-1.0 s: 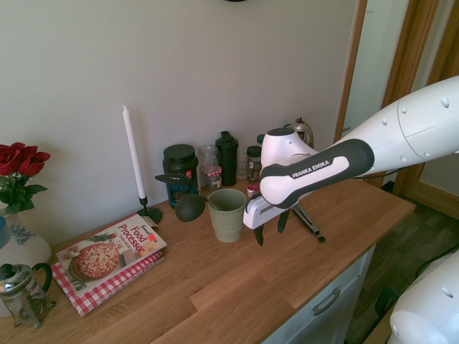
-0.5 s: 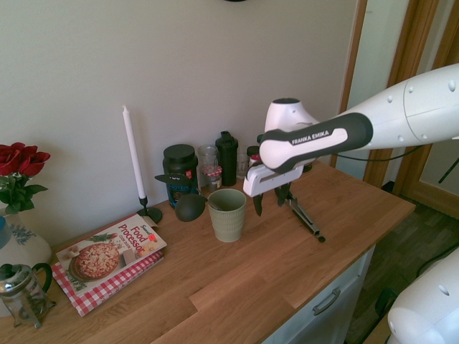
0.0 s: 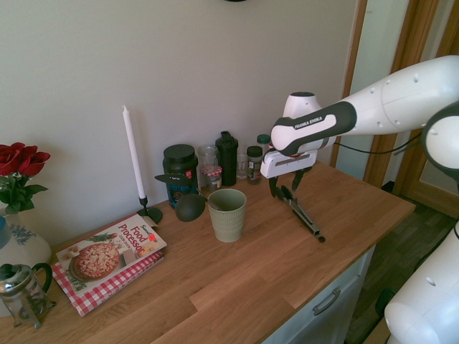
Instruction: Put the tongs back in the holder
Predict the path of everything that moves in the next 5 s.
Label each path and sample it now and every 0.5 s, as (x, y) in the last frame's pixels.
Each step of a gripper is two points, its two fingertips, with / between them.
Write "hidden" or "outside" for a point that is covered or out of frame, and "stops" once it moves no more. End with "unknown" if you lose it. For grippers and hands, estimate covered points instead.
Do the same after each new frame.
metal tongs with black tips: (298, 211) (298, 211) (298, 211) (298, 211) (298, 211) (299, 211) (291, 201) (272, 165) (241, 154) (219, 158) (212, 168)
robot gripper: (274, 198)/(293, 191) (271, 202)/(289, 196) (270, 205)/(289, 199) (269, 207)/(287, 201) (275, 207)/(283, 204) (279, 205)/(283, 203) (275, 188)/(280, 186) (257, 148)/(261, 146) (224, 135)/(229, 133) (201, 138)/(206, 135) (195, 148)/(200, 145)

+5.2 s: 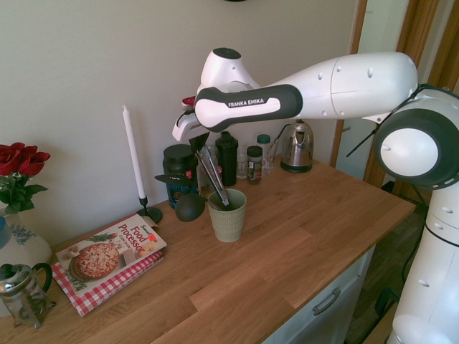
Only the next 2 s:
metal tongs with black tips: (211, 173) (216, 177) (221, 181) stops
robot gripper: (194, 153)/(199, 150) (202, 161)/(212, 152) (210, 169)/(226, 154) (217, 170)/(234, 158) (252, 180)/(271, 163)

